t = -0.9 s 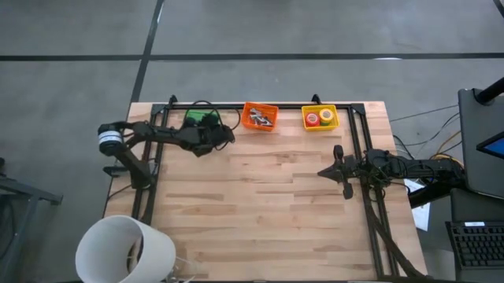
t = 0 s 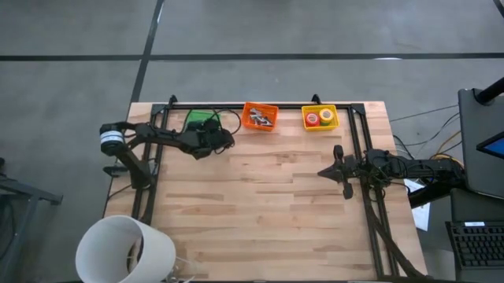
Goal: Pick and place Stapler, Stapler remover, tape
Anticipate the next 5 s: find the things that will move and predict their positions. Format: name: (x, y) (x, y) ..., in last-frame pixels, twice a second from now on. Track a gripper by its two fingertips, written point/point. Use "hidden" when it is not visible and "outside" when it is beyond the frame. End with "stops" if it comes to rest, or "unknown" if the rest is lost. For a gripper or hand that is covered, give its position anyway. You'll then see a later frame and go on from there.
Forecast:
green plastic basket: (202, 121) (206, 125) (209, 129) (208, 127) (205, 122) stops
black stapler: (202, 125) (207, 128) (212, 130) (211, 128) (207, 122) stops
robot's left gripper: (212, 125)/(216, 127) (221, 132)/(222, 132) (237, 150)/(237, 150) (228, 143)/(228, 143) (228, 136)/(228, 136) (242, 155)/(242, 155) (226, 171)/(226, 171) (215, 173)/(215, 173) stops

